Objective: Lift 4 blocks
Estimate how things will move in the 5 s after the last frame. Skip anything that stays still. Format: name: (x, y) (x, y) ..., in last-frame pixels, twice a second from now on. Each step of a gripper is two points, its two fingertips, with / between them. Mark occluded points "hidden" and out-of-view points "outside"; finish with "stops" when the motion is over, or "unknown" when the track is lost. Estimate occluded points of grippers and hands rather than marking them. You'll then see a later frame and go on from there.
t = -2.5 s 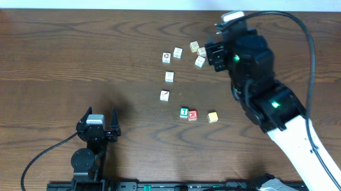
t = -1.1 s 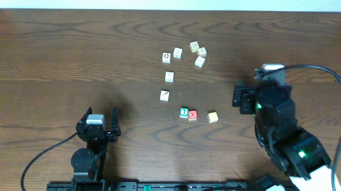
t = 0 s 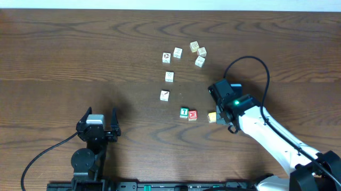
yellow block: (213, 117) (211, 117) (208, 117) (205, 117) (202, 117) (201, 117) (200, 118) (199, 118) (199, 117) (199, 117) hidden
robot's right gripper: (230, 115)/(235, 116) (222, 121)/(227, 121) (214, 118)/(218, 118) (211, 118)/(215, 118) (208, 116)/(211, 116) (204, 121)/(207, 121) (207, 129)/(209, 129) (202, 130)/(203, 130) (198, 125)/(200, 125) (196, 128)/(196, 128) (189, 126)/(189, 126)

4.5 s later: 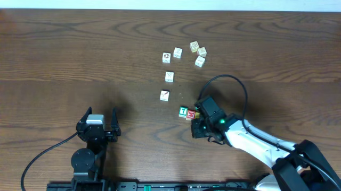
robot's right gripper: (196, 128)/(196, 128) (189, 126)/(189, 126) (190, 124)/(190, 124) (191, 124)/(191, 124) (191, 122)/(191, 122) (193, 126)/(193, 126) (194, 131)/(194, 131) (196, 130)/(196, 130) (197, 125)/(197, 125) (197, 124)/(197, 124) (201, 134)/(201, 134)

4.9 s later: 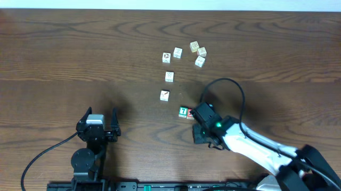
robot's right gripper: (201, 135)/(201, 135) (196, 122)/(202, 122) (181, 107)/(197, 106) (162, 84)/(179, 83) (161, 83)/(176, 85) (159, 90)/(173, 92) (160, 94)/(172, 95) (163, 95)/(171, 95) (164, 94)/(170, 94) (169, 89)/(175, 88) (197, 89)/(203, 89)

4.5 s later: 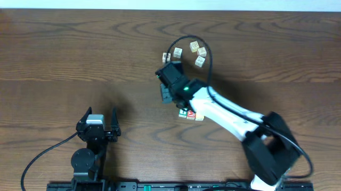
green 7 block: (183, 112) (183, 112) (183, 112) (182, 112) (180, 112) (179, 112) (178, 112) stops
red M block: (191, 114) (191, 114) (191, 114) (190, 114) (188, 114) (187, 114) (186, 114) stops
yellow block: (199, 116) (199, 116) (199, 116) (198, 115) (196, 115) (195, 115) (194, 115) stops
robot's right gripper: (169, 89)/(175, 88) (197, 89)/(203, 89) (205, 96)/(211, 96) (209, 113)/(215, 113) (202, 112)/(209, 112) (201, 112)/(207, 112) (202, 111)/(210, 111) (200, 111)/(212, 111) (200, 108)/(213, 109) (211, 102)/(216, 102) (219, 111)/(219, 111)

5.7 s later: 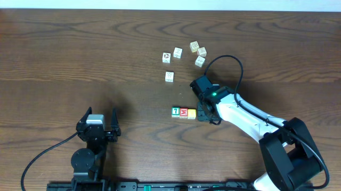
robot's left gripper: (93, 107)/(114, 108) (93, 107)/(114, 108) (93, 107)/(114, 108) (93, 107)/(114, 108) (93, 107)/(114, 108) (93, 107)/(114, 108) (93, 109)/(115, 110) (76, 115)/(103, 117) (97, 114)/(120, 119) (109, 115)/(110, 115) (132, 108)/(132, 108)
robot's right gripper: (210, 114)/(211, 114) (207, 113)/(208, 113) (206, 114)/(206, 114) (204, 113)/(204, 113) (210, 111)/(210, 111) (221, 92)/(226, 92) (231, 97)/(233, 97) (233, 97)/(236, 97) (232, 100)/(232, 100) (238, 98)/(238, 98) (230, 108)/(230, 108)

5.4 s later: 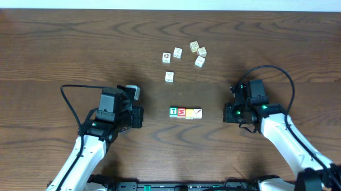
robot's left gripper: (143, 109)/(144, 109) (143, 109)/(143, 109) (146, 99)/(147, 99) (161, 100)/(162, 100) (164, 93)/(165, 93) (169, 96)/(170, 96) (171, 102)/(172, 102) (171, 103)/(172, 103) (172, 100)/(173, 100) (172, 103)/(172, 103) (172, 104)/(173, 104)
robot's right gripper: (225, 113)/(225, 113) (208, 124)/(208, 124) (209, 123)/(209, 123) (216, 120)/(216, 120) (218, 119)/(218, 119) stops

